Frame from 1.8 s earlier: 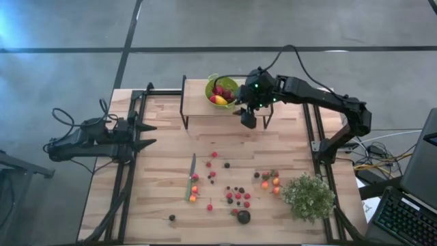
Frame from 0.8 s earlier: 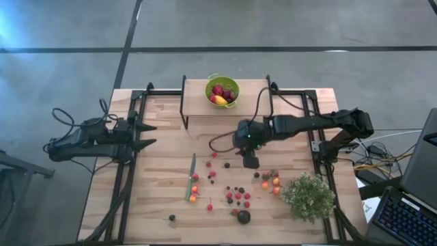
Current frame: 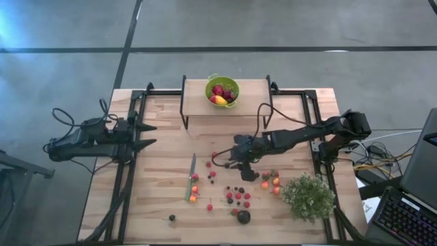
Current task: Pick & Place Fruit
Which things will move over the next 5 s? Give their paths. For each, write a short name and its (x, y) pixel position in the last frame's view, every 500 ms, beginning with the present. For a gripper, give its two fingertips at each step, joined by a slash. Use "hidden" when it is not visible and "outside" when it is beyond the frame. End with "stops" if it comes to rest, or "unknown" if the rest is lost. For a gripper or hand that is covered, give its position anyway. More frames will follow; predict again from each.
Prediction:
blackberry: (227, 165) (227, 165) (227, 165) (227, 165) hidden hidden hidden hidden hidden hidden (233, 95)
robot's right gripper: (230, 168)/(229, 161) (228, 171)/(228, 161) (225, 171)/(225, 161) (226, 168)/(226, 160) (225, 168)/(225, 162) (225, 167)/(225, 163) (224, 163)/(224, 158) (221, 134)/(221, 129) (223, 102)/(224, 98) (230, 91)/(231, 87) (230, 92)/(232, 88)

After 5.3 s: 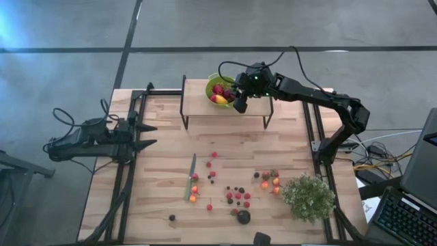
blackberry: (232, 96) (226, 102) stops
robot's right gripper: (229, 93)/(231, 87) (227, 90)/(231, 80) (227, 100)/(229, 92) (236, 121)/(237, 117) (249, 149)/(249, 147) (256, 170)/(255, 166) (259, 177)/(258, 169) (256, 180)/(256, 170) stops

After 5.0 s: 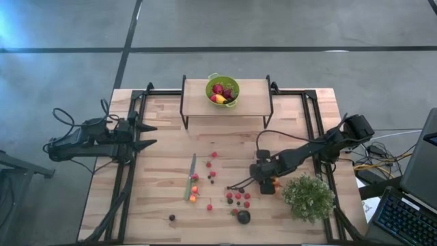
robot's right gripper: (256, 179)/(255, 171) (255, 176)/(255, 174) (252, 176)/(252, 174) (257, 177)/(258, 170) (260, 177)/(261, 169) (260, 176)/(260, 171) (257, 175)/(257, 170) (239, 161)/(239, 156) (229, 135)/(229, 130) (229, 97)/(230, 96) (243, 114)/(243, 114)

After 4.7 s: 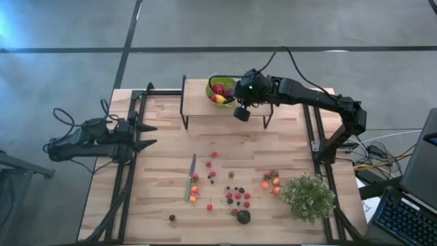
robot's right gripper: (234, 96)/(234, 96) (246, 128)/(246, 128) (242, 169)/(242, 169) (238, 180)/(237, 177) (236, 187)/(235, 179) (233, 184)/(233, 174) (233, 183)/(233, 176) (232, 183)/(232, 177) (229, 185)/(229, 178) (229, 185)/(228, 179) (229, 185)/(228, 182)

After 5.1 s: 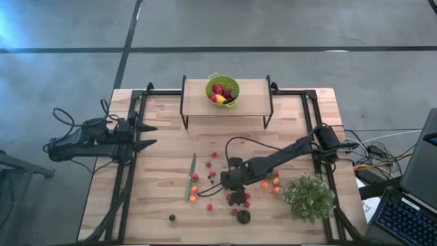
robot's right gripper: (228, 185)/(228, 182) (229, 184)/(229, 184) (223, 175)/(223, 175) (217, 148)/(217, 148) (214, 120)/(214, 120) (220, 95)/(220, 95) (222, 92)/(223, 92) (224, 90)/(224, 90) (223, 91)/(226, 88) (215, 105)/(218, 98) (229, 138)/(230, 132)

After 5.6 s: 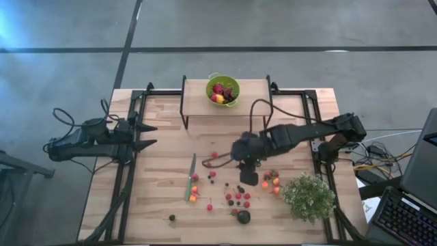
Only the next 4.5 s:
robot's right gripper: (237, 167)/(238, 162) (256, 188)/(256, 180) (263, 193)/(267, 183) (264, 194)/(268, 182) (262, 191)/(266, 180) (262, 188)/(266, 180) (261, 188)/(264, 182) (261, 190)/(264, 184) (244, 191)/(245, 185) (224, 168)/(224, 161)

